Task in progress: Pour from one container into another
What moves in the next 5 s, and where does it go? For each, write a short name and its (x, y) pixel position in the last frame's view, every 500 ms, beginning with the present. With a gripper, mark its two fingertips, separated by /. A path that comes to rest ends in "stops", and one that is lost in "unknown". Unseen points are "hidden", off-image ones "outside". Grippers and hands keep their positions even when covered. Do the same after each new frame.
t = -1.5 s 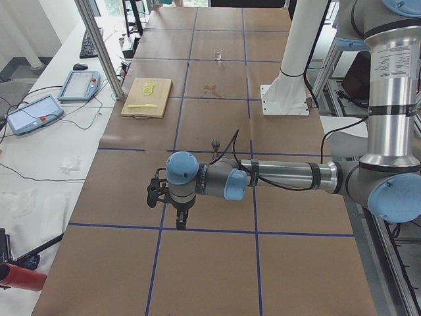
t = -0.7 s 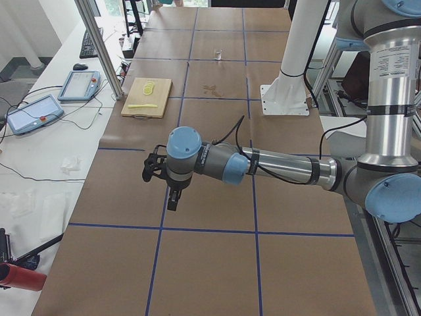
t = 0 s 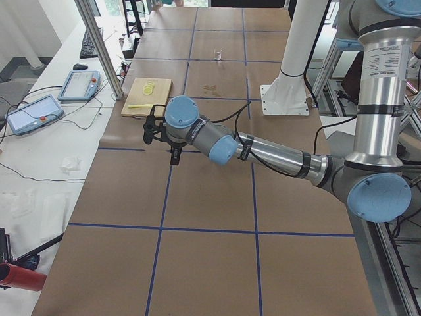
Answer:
robot's left gripper: (175, 160)/(178, 138) (179, 145)/(182, 124) (181, 129)/(186, 110) (182, 127)/(188, 110) (197, 119)/(201, 103) (219, 112)/(218, 97) (241, 120)/(234, 106) (253, 135)/(245, 122) (262, 146)/(254, 134) (262, 147)/(254, 134) (259, 148)/(252, 134)
robot's right gripper: (214, 4)/outside (215, 5)/outside (213, 4)/outside (212, 6)/(214, 2) (214, 11)/(215, 7) (214, 15)/(215, 11) (213, 16)/(214, 12) (211, 17)/(212, 12) (211, 18)/(212, 12) (221, 22)/(222, 17) (231, 32)/(232, 26)

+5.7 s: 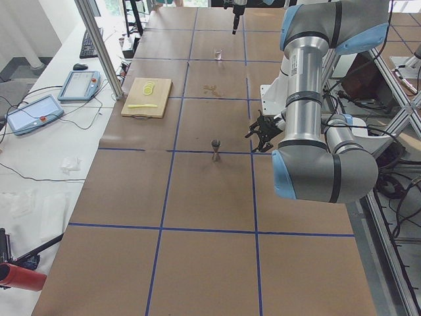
robot's left gripper: (252, 152)/(246, 138) (244, 150)/(238, 135) (239, 149)/(234, 134) (236, 147)/(231, 132) (234, 155)/(230, 141) (233, 159)/(229, 146) (229, 156)/(225, 142) (224, 155)/(220, 142) (222, 156)/(218, 142) (218, 158)/(214, 145) (216, 160)/(212, 146)

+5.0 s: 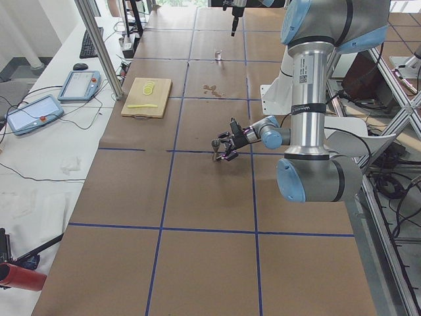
steel jigger: (216, 150) (216, 150) (216, 150) (216, 150) (215, 143) (214, 135) (213, 125) (210, 110) (208, 96) (209, 89) (211, 82)
robot's left gripper: (216, 160)/(212, 146) (213, 159)/(210, 147) (210, 158)/(208, 150) (211, 158)/(209, 150) (210, 156)/(209, 151) (209, 147)/(208, 144) (206, 125)/(205, 122) (202, 111)/(202, 108) (202, 101)/(202, 98) (202, 95)/(203, 92) (205, 86)/(206, 83)
robot's right gripper: (233, 37)/(234, 32) (232, 38)/(234, 32) (232, 38)/(233, 33) (232, 38)/(233, 33) (232, 38)/(233, 33) (232, 38)/(233, 33) (229, 39)/(230, 33) (227, 42)/(227, 35) stops

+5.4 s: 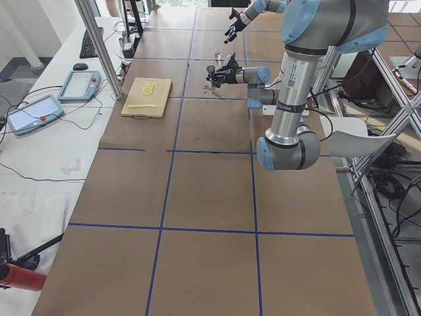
robot's right gripper: (225, 44)/(225, 37) (224, 47)/(224, 39) (225, 51)/(224, 43) (223, 54)/(223, 45) (223, 56)/(223, 47) (222, 59)/(222, 50) (220, 58)/(221, 49) (219, 57)/(220, 48) stops

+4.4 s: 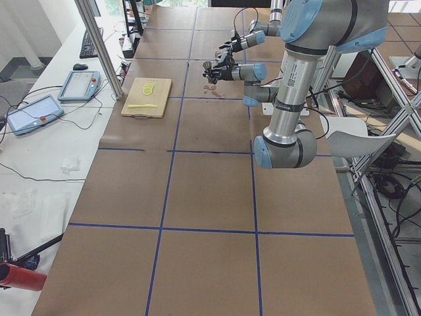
small clear glass cup: (218, 55) (218, 55) (218, 55) (218, 55) (218, 55) (218, 55) (218, 53) (217, 51) (216, 50) (215, 49) (212, 47)
robot's right gripper: (218, 58)/(219, 50) (217, 59)/(218, 51) (216, 59)/(218, 51) (216, 59)/(217, 52) (215, 59)/(216, 53) (215, 58)/(216, 53) (215, 56)/(215, 52) (215, 55)/(215, 51) (215, 56)/(214, 51) (213, 54)/(212, 48) (210, 51)/(209, 46)

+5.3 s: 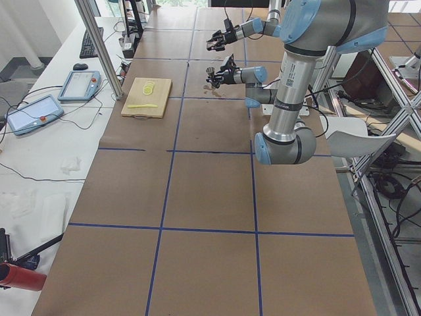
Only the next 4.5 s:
steel jigger: (212, 77) (213, 76) (214, 74) (215, 73) (214, 72) (212, 70) (210, 69) stops
robot's left gripper: (207, 81)/(208, 79) (208, 79)/(210, 77) (211, 80)/(213, 78) (211, 77)/(213, 76) (210, 77)/(212, 76) (209, 76)/(211, 74) (205, 74)/(207, 72) stops

